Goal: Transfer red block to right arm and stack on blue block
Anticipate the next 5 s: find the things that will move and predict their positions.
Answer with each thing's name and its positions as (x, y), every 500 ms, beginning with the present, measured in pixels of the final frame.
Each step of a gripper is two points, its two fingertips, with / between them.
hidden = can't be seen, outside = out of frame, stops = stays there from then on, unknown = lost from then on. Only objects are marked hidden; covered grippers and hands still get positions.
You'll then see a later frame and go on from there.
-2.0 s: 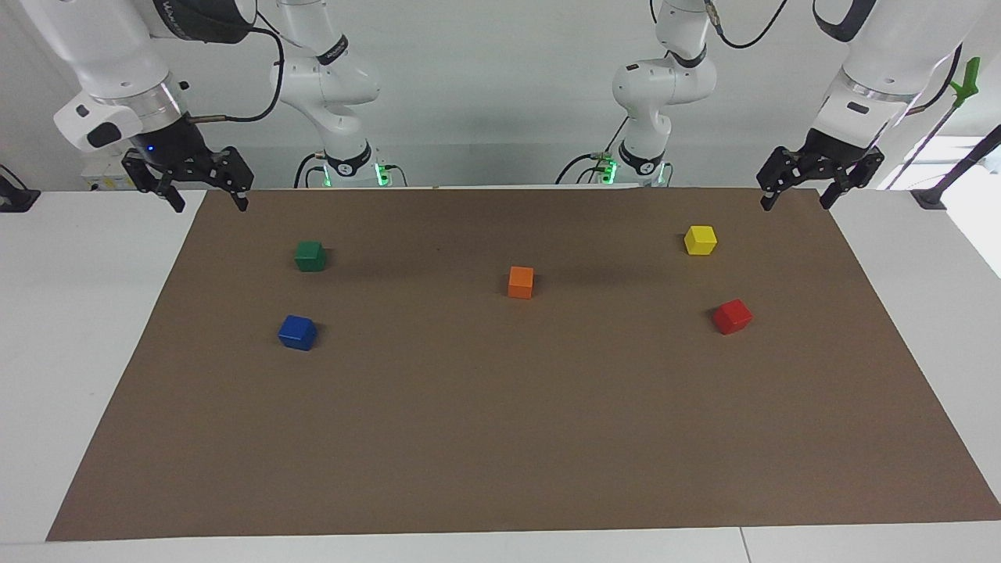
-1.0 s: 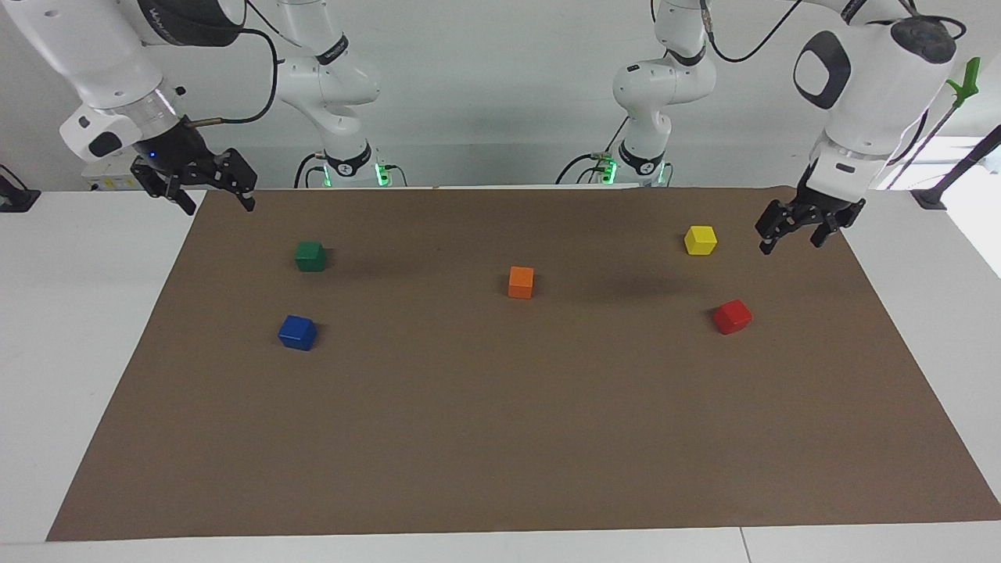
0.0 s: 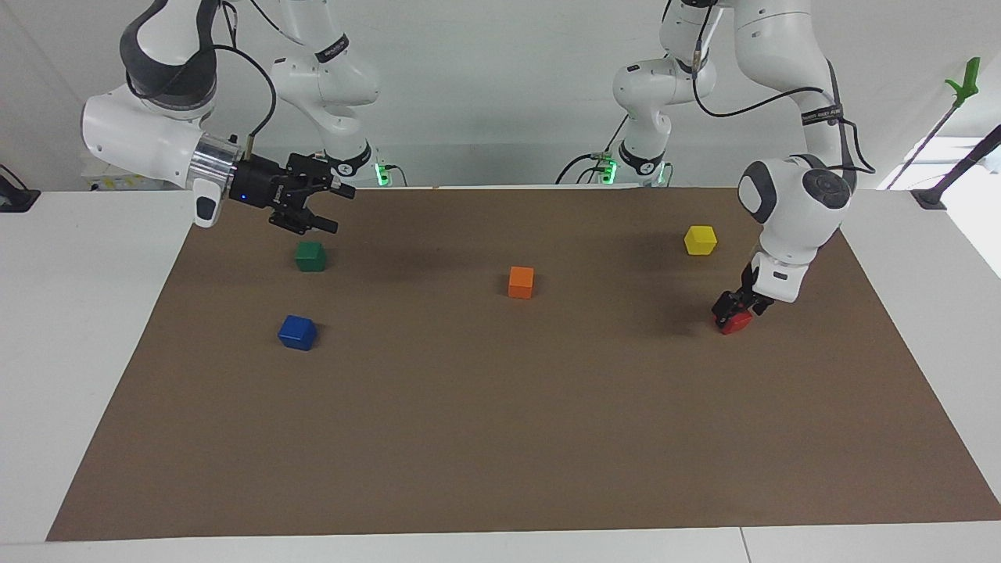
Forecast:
red block: (734, 317) (732, 317) (731, 315) (719, 281) (650, 210) (591, 148) (568, 129) (556, 134) (554, 139) (559, 143) (569, 143)
robot's left gripper: (722, 326)/(757, 313) (714, 318)/(750, 308) (714, 323)/(746, 315) (729, 301)/(751, 294) (640, 212)/(653, 197) (604, 150)/(599, 128) (576, 141)/(570, 118) (560, 146)/(554, 125) (562, 151)/(555, 129) (568, 154)/(560, 133) (574, 153)/(563, 128)
robot's right gripper: (338, 227)/(355, 195) (390, 201)/(387, 163) (449, 176)/(431, 135) (477, 164)/(450, 127) (499, 187)/(469, 156) (505, 194)/(473, 164) (538, 189)/(506, 158) (563, 180)/(533, 149) (573, 176)/(543, 145) (575, 164)/(557, 147) (582, 163)/(565, 146)

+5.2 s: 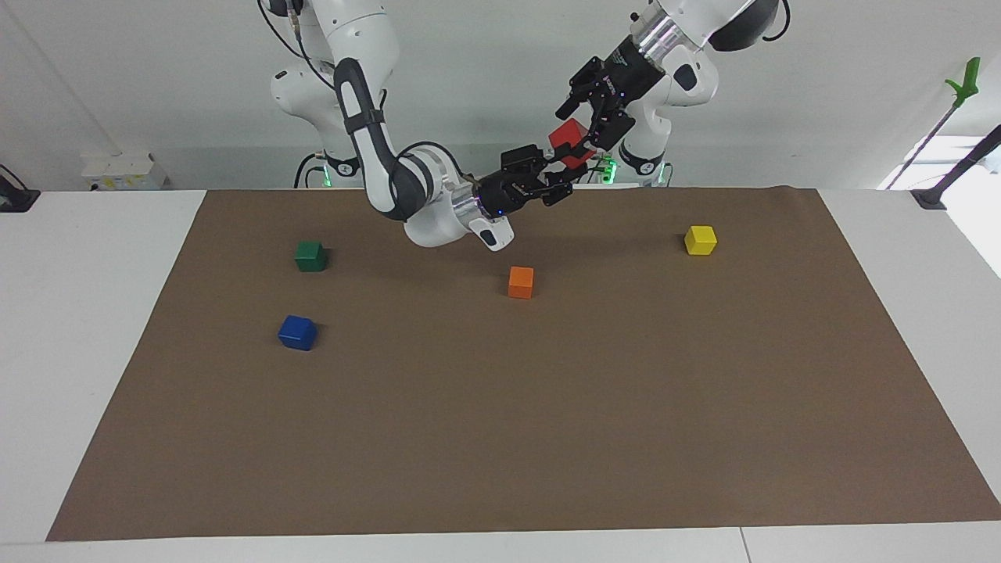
red block: (572, 142) (566, 150) (530, 178) (489, 211) (439, 249) (354, 278) (308, 296) (290, 317) stops
robot's left gripper: (573, 154)/(559, 120) (603, 154)/(591, 119) (680, 158)/(680, 130) (721, 164)/(739, 144) (749, 171)/(793, 158) (760, 199)/(808, 188) (751, 199)/(800, 190) (749, 201)/(798, 191) (747, 201)/(796, 192) (737, 203)/(787, 195) (746, 210)/(797, 203)
robot's right gripper: (587, 164)/(571, 147) (583, 169)/(567, 153) (537, 210)/(531, 193) (491, 234)/(498, 215) (432, 273)/(451, 259) (343, 296)/(369, 288) (288, 308)/(317, 308) (273, 333)/(302, 335) (275, 336)/(302, 338) (273, 334)/(299, 336) (268, 333)/(296, 337)

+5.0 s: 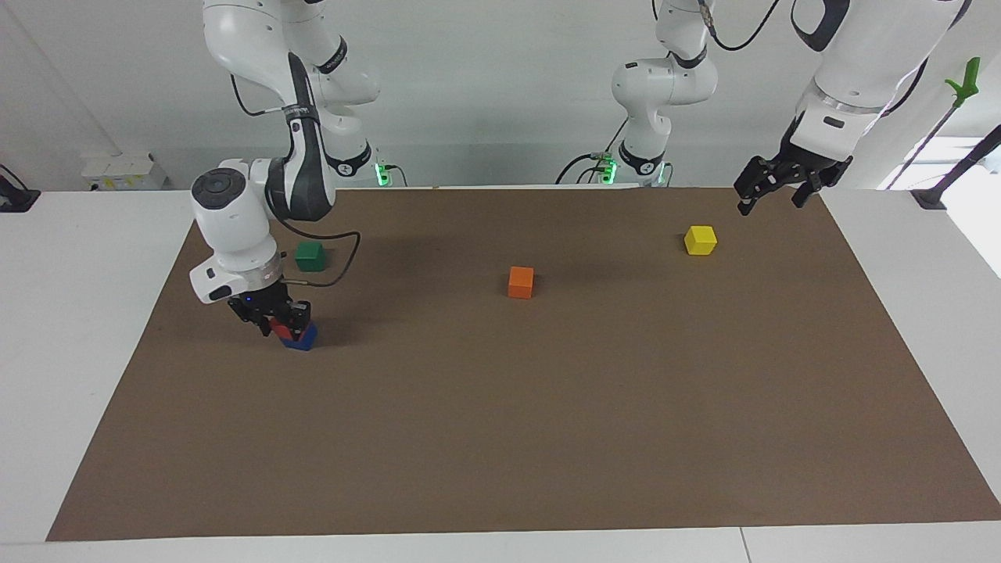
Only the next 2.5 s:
robot's right gripper: (269, 333)/(296, 337) (258, 328)/(301, 336) (212, 293)/(267, 296) (205, 222)/(264, 221) (201, 190)/(259, 188) (197, 188)/(255, 187)

